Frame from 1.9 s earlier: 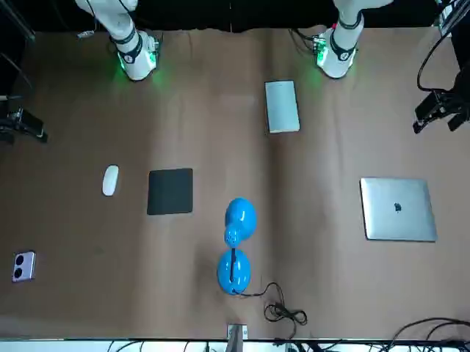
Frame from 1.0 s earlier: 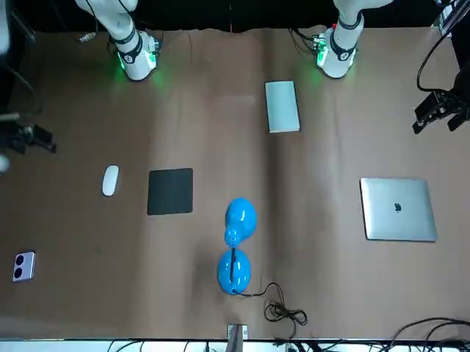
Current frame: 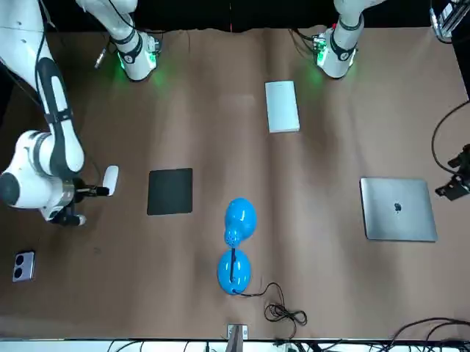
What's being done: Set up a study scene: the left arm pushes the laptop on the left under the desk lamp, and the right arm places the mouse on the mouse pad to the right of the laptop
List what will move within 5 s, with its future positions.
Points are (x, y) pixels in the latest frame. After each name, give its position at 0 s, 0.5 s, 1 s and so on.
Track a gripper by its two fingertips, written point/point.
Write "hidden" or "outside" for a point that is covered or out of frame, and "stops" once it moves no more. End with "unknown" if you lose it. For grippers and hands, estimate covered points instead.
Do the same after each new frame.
white computer mouse: (110, 180) (110, 180) (110, 180) (110, 180) (109, 180) (109, 180) (109, 181) (119, 189) (150, 200) (165, 202) (167, 200)
silver laptop: (397, 209) (397, 209) (397, 209) (397, 209) (396, 209) (394, 211) (387, 214) (368, 218) (346, 220) (325, 222) (308, 221)
left gripper: (109, 191)/(85, 192) (113, 184)/(90, 185) (116, 184)/(94, 184) (116, 183)/(97, 183) (119, 182)/(101, 182) (118, 181)/(101, 181) (119, 181)/(101, 181) (128, 189)/(111, 189) (160, 200)/(142, 200) (173, 203)/(157, 202) (176, 201)/(159, 200)
right gripper: (438, 193)/(450, 199) (451, 182)/(452, 214) (445, 188)/(451, 218) (432, 194)/(438, 222) (429, 194)/(435, 222) (427, 196)/(432, 224) (418, 199)/(424, 227) (399, 204)/(404, 231) (378, 207)/(382, 235) (357, 207)/(361, 236) (339, 206)/(342, 234)

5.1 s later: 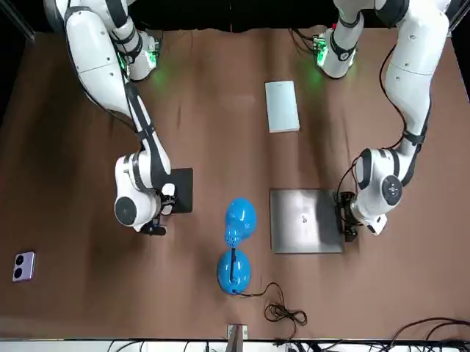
silver laptop: (305, 221) (284, 219) (272, 217) (256, 212) (244, 209) (239, 208) stops
left gripper: (176, 200)/(159, 199) (176, 199)/(160, 198) (177, 199)/(158, 198) (158, 205)/(135, 203) (128, 212)/(101, 210) (103, 211)/(72, 209) (81, 199)/(50, 195) (59, 187)/(28, 181) (44, 165)/(12, 158) (47, 144)/(16, 142) (47, 144)/(17, 142)
right gripper: (337, 205)/(340, 233) (316, 202)/(319, 230) (305, 198)/(307, 226) (289, 191)/(292, 219) (276, 186)/(280, 214) (277, 187)/(280, 215) (294, 195)/(296, 224) (310, 203)/(313, 234) (355, 210)/(354, 241) (390, 214)/(380, 242) (417, 218)/(406, 235)

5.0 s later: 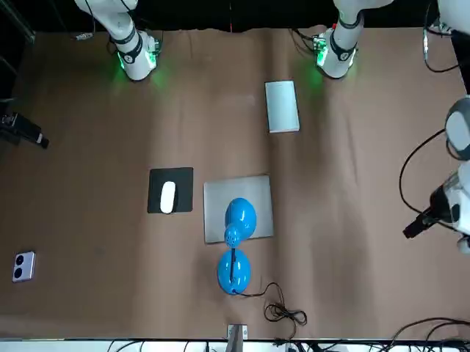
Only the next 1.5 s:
right gripper: (417, 218)/(406, 235) (423, 190)/(455, 187) (426, 162)/(462, 159) (429, 135)/(467, 132)

